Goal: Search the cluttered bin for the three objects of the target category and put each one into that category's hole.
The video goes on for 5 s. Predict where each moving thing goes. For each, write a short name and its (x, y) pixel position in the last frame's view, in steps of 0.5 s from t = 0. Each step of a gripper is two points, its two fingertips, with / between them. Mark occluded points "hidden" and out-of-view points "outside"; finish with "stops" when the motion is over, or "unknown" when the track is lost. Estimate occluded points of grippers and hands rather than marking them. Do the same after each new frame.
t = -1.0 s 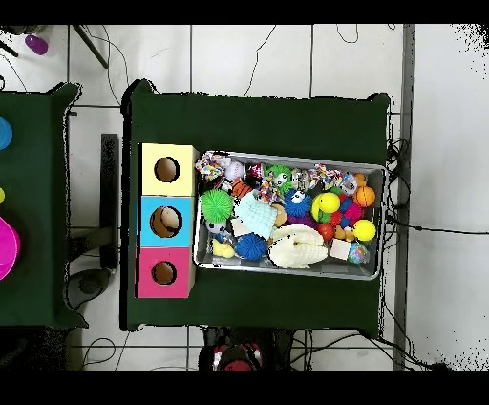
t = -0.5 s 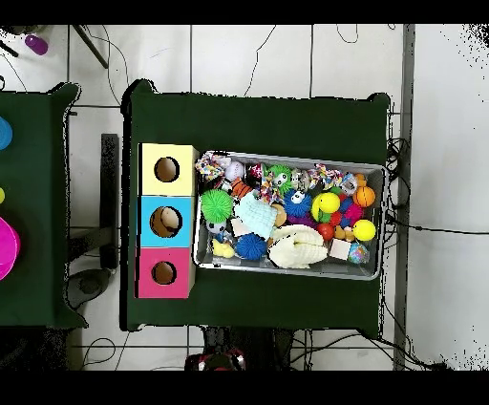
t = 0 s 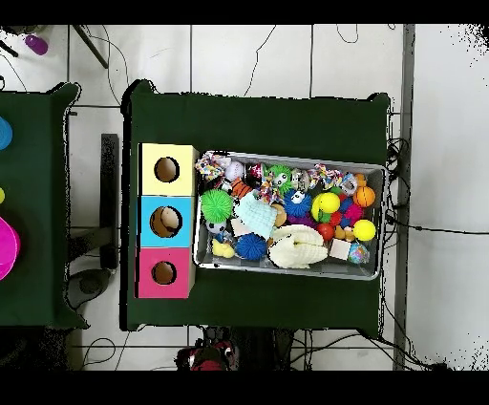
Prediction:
gripper: (214, 339)/(214, 339) (216, 325)/(216, 325) (211, 324)/(225, 321) (212, 314)/(226, 312) (215, 290)/(229, 291) (221, 270)/(234, 274) (222, 266)/(235, 271) (222, 267)/(234, 273) (221, 272)/(233, 279) (213, 288)/(225, 295) (215, 284)/(227, 291)

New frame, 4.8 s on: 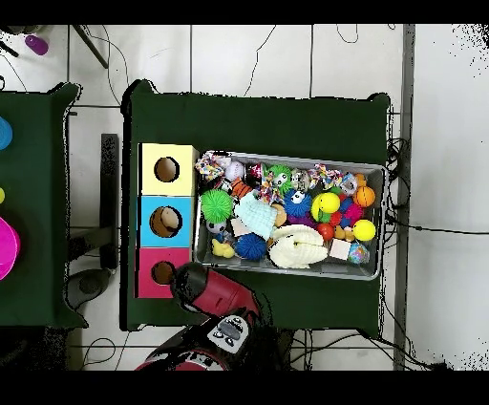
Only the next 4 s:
gripper: (213, 287)/(225, 294) (218, 283)/(230, 289) (220, 272)/(233, 279) (227, 213)/(241, 218) (227, 168)/(242, 173) (216, 169)/(231, 174) (215, 165)/(229, 171) (214, 168)/(228, 175) (212, 169)/(226, 176)

